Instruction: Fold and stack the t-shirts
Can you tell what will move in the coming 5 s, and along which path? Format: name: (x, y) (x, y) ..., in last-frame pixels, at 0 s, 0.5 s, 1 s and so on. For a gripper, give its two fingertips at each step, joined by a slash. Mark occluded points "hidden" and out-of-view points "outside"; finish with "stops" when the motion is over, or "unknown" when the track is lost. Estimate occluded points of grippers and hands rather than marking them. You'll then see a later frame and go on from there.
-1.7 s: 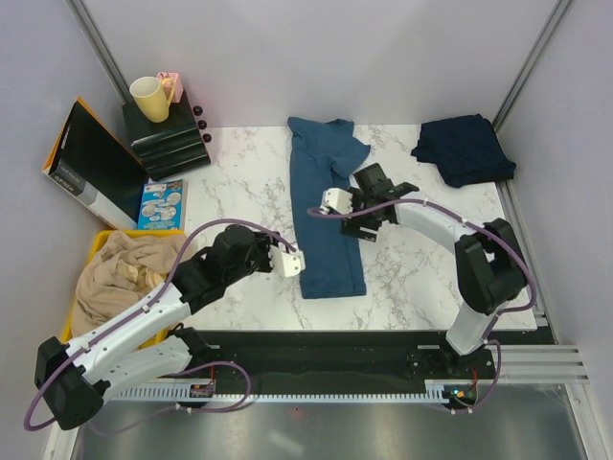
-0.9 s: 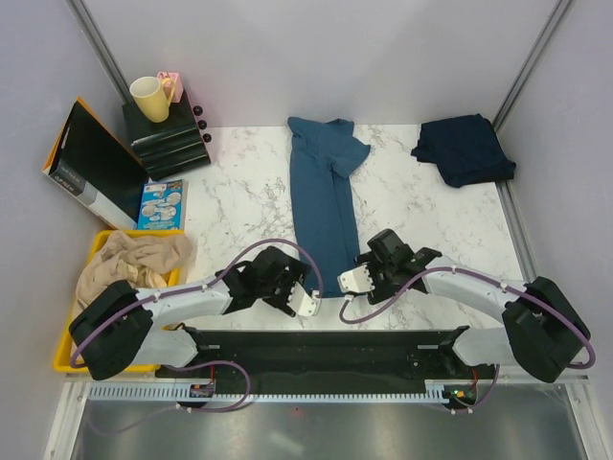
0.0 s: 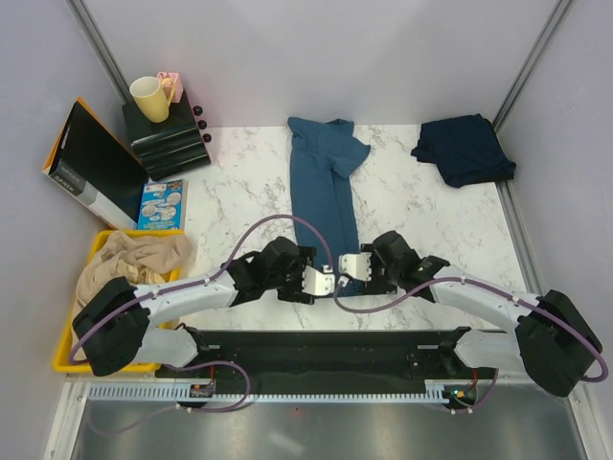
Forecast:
robot's left gripper: (304, 255)/(303, 286) (286, 278)/(290, 302) (296, 280)/(301, 292) (281, 265)/(288, 284) (295, 268)/(292, 293) (300, 286)/(291, 305) (315, 282)/(306, 298) (313, 284)/(305, 299) (312, 288)/(307, 297) (308, 289)/(308, 289) (305, 278)/(305, 278)
robot's right gripper: (377, 280)/(378, 254) (372, 274)/(380, 255) (370, 280)/(377, 273) (381, 269)/(389, 254) (395, 269)/(395, 244) (404, 286)/(393, 264) (384, 286)/(372, 269) (366, 280)/(354, 266) (358, 283)/(353, 277) (355, 283)/(355, 283) (356, 275)/(356, 275)

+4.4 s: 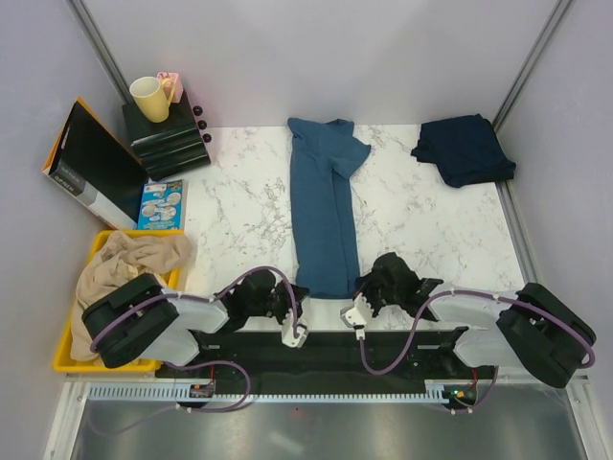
blue t-shirt: (326, 204) (326, 199) (326, 189) (326, 183) (327, 179) stops
robot's left gripper: (309, 291)/(309, 291) (305, 279)/(305, 279) (309, 257)/(309, 257) (303, 229)/(303, 229) (302, 220)/(302, 220) (305, 196)/(305, 196) (304, 181)/(304, 207) (294, 166)/(297, 191) (299, 217)/(297, 243) (313, 217)/(311, 241) (312, 219)/(310, 242)
robot's right gripper: (355, 282)/(355, 282) (356, 276)/(356, 276) (354, 258)/(354, 258) (356, 225)/(356, 225) (353, 208)/(353, 208) (354, 193)/(354, 193) (354, 190)/(354, 188) (365, 176)/(367, 170) (383, 224)/(384, 217) (377, 243)/(376, 236) (368, 246)/(367, 239)

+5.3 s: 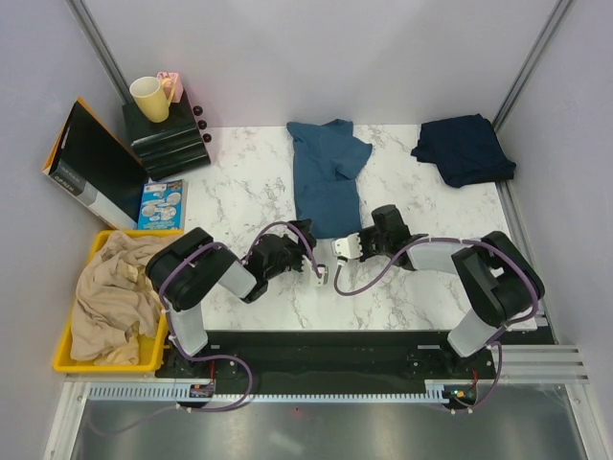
blue t-shirt: (328, 177) (328, 177) (327, 176) (323, 179) (323, 190) (322, 205) (321, 216) (323, 215) (324, 214) (324, 209) (322, 196)
robot's left gripper: (312, 221)/(310, 243) (315, 227)/(313, 242) (311, 237)/(311, 237) (306, 229)/(306, 229) (303, 238)/(303, 238) (300, 246)/(300, 246) (305, 246)/(305, 246) (301, 213)/(301, 213) (294, 197)/(294, 197) (294, 180)/(294, 180) (293, 163)/(293, 163)
robot's right gripper: (361, 238)/(360, 233) (357, 233)/(357, 232) (355, 229)/(355, 229) (359, 229)/(359, 229) (362, 232)/(362, 232) (361, 242)/(361, 242) (357, 239)/(357, 239) (349, 204)/(349, 204) (345, 188)/(345, 188) (341, 176)/(341, 176) (340, 160)/(340, 160)

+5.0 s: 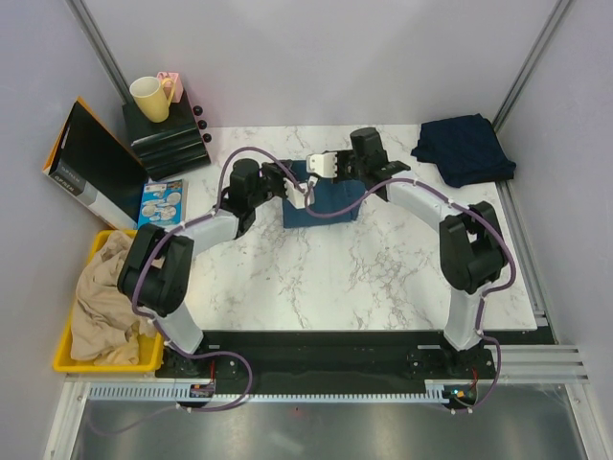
blue t-shirt: (322, 195) (323, 182) (320, 184) (320, 184) (320, 184) (320, 184) (320, 184) (320, 184) (322, 192) (329, 218) (328, 236)
robot's left gripper: (293, 161)/(293, 161) (295, 157)/(295, 157) (297, 158)/(297, 158) (282, 121)/(290, 143) (276, 114)/(286, 134) (274, 123)/(282, 148) (270, 168)/(279, 188) (276, 174)/(285, 194) (293, 207)/(293, 208) (296, 235)/(296, 236) (288, 240)/(291, 251)
robot's right gripper: (340, 159)/(340, 159) (344, 153)/(344, 153) (343, 156)/(343, 156) (351, 149)/(358, 126) (352, 156)/(361, 135) (348, 170)/(359, 152) (341, 171)/(352, 162) (330, 195)/(338, 189) (335, 207)/(335, 206) (343, 239)/(343, 239) (351, 240)/(356, 229)

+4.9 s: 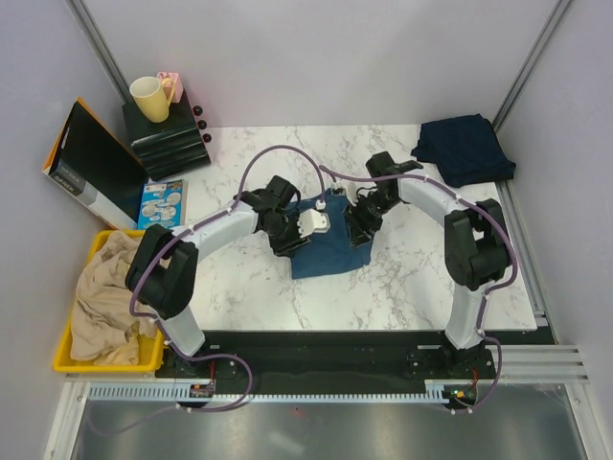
blue t-shirt: (329, 237) (326, 234) (326, 234) (326, 234) (326, 232) (330, 222) (334, 215) (338, 208) (339, 204) stops
robot's left gripper: (291, 245)/(293, 255) (277, 187)/(282, 198) (277, 187)/(282, 198) (279, 192)/(284, 204) (279, 197)/(284, 209) (282, 198)/(286, 210) (282, 199)/(287, 210) (282, 198)/(287, 210) (287, 185)/(292, 197) (299, 178)/(305, 189) (305, 180)/(305, 180)
robot's right gripper: (351, 246)/(355, 236) (349, 198)/(354, 187) (340, 212)/(344, 202) (330, 213)/(334, 202) (329, 209)/(329, 209) (333, 185)/(333, 185) (339, 181)/(339, 181) (346, 174)/(346, 174) stops

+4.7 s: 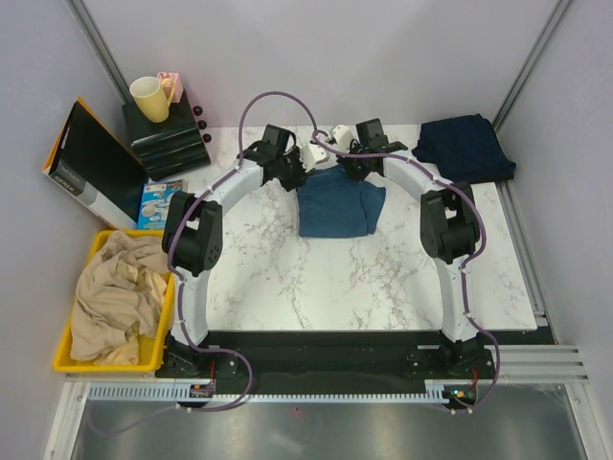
blue t-shirt: (339, 203) (340, 201) (341, 199) (345, 191) (346, 190) (345, 189) stops
robot's left gripper: (303, 180)/(304, 184) (307, 177)/(307, 177) (311, 171)/(311, 171) (314, 161)/(315, 164) (300, 159)/(314, 180) (266, 144)/(287, 165) (250, 173)/(268, 197) (253, 173)/(269, 198) (278, 182)/(289, 209) (312, 153)/(320, 180) (325, 165)/(330, 190)
robot's right gripper: (349, 176)/(349, 176) (351, 175)/(351, 175) (354, 172)/(354, 172) (360, 159)/(360, 159) (368, 167)/(381, 155) (348, 166)/(348, 166) (320, 173)/(320, 173) (318, 177)/(322, 173) (363, 162)/(374, 162) (377, 185)/(385, 192) (386, 190)/(393, 198)

